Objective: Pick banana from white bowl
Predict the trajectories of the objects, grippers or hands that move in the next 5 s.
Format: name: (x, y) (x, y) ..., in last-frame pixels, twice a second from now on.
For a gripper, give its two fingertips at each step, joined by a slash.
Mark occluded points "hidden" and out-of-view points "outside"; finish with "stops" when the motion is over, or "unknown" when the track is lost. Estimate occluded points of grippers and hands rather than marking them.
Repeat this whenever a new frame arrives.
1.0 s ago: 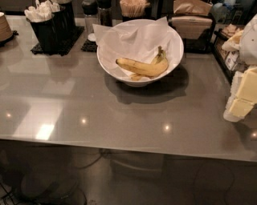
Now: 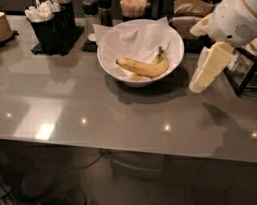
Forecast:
robot gripper: (194, 89)/(192, 32) (174, 74)/(171, 22) (171, 73)/(169, 21) (151, 73)/(150, 29) (140, 74)/(140, 38) (138, 70)/(138, 44) (139, 69)/(139, 42) (138, 73)/(139, 47) (137, 76)/(139, 52) (135, 78)/(138, 58) (134, 76)/(138, 62)

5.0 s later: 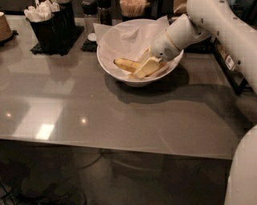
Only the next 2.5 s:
yellow banana: (143, 66) (147, 63) (153, 56) (155, 61) (157, 66) (158, 69)
robot gripper: (134, 76)/(138, 62) (139, 71)/(142, 57) (145, 63)/(148, 48) (147, 69)/(150, 52) (148, 74)/(151, 56) (149, 77)/(152, 58)

